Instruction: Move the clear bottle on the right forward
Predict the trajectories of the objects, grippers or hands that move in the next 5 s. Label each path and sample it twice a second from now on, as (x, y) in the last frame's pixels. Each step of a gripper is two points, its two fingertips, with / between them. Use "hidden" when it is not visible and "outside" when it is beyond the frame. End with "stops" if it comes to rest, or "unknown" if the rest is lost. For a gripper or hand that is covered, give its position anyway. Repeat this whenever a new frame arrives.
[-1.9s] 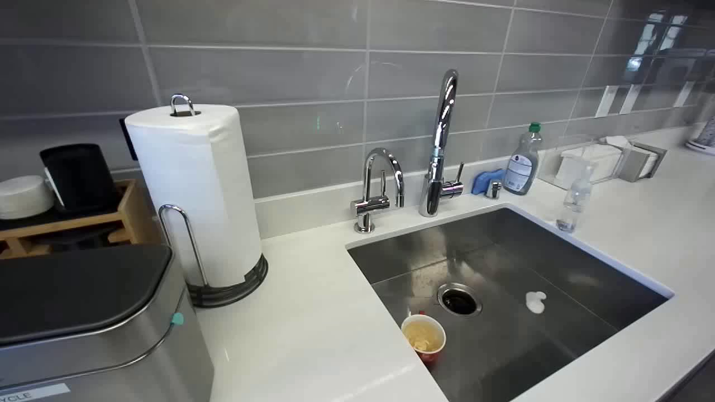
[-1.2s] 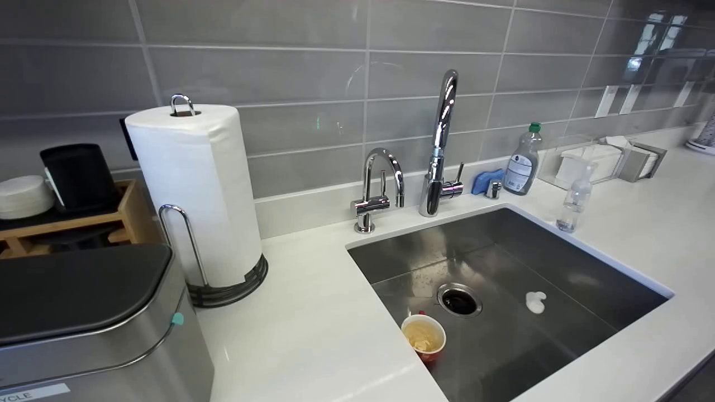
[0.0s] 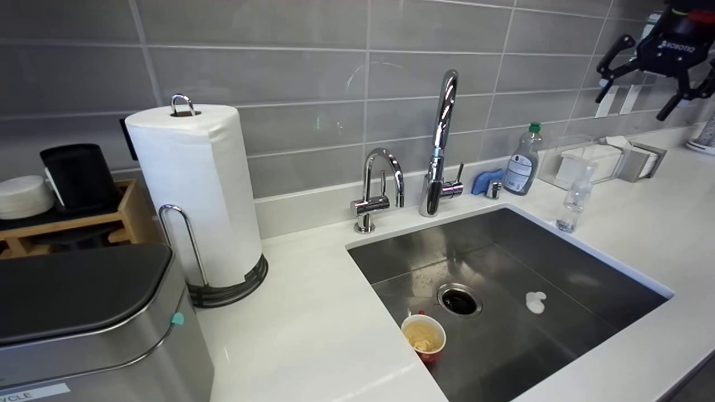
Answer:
gripper: (656, 119)/(599, 104) (654, 126)/(603, 111) (662, 130)/(611, 118) (659, 130)/(608, 118) (636, 139)/(590, 129) (629, 151)/(584, 144) (611, 164)/(577, 158) (604, 172)/(589, 170) (617, 170)/(584, 166) (617, 168)/(577, 161) (621, 170)/(586, 159)

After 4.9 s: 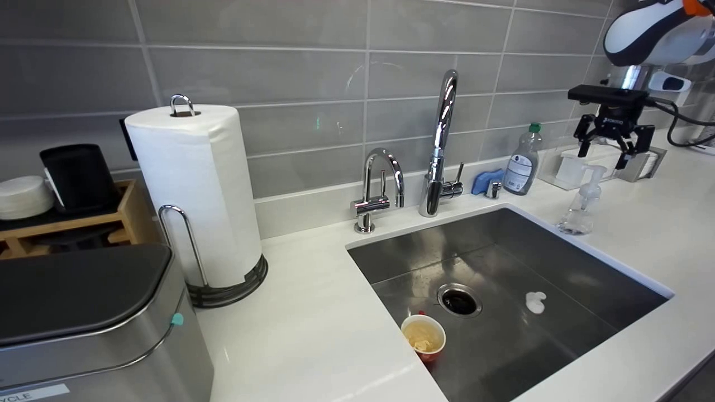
clear pump bottle: (582, 204) (582, 204) (582, 204) (580, 204) (579, 203) (576, 200) (571, 186) (564, 174) (558, 172) (549, 172) (538, 174)
gripper: (619, 168)/(584, 158) (606, 180)/(578, 167) (592, 182)/(572, 166) (603, 181)/(581, 164) (596, 183)/(583, 173) (591, 181)/(585, 176) (587, 164)/(577, 160) (575, 146)/(564, 144) (568, 147)/(557, 145) (567, 146)/(556, 145) (546, 155)/(536, 155)

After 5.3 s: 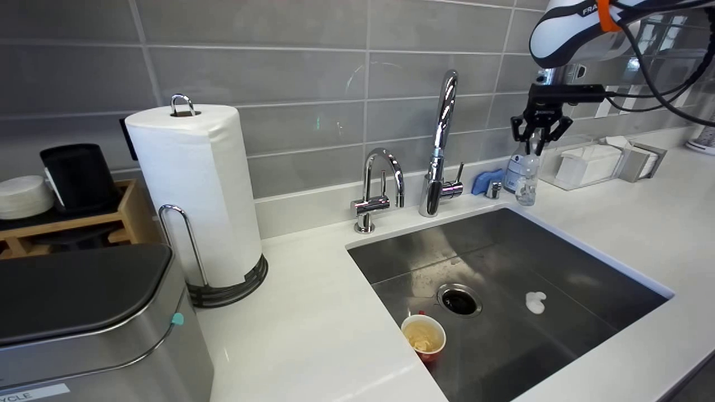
gripper: (538, 155)/(528, 154) (540, 149)/(531, 149) (531, 151)/(522, 151) (527, 155)/(519, 155) (525, 156)/(516, 157) (534, 148)/(508, 150) (549, 145)/(516, 147) (562, 141)/(527, 144) (572, 137)/(542, 138) (573, 138)/(547, 133) (582, 149)/(559, 141)

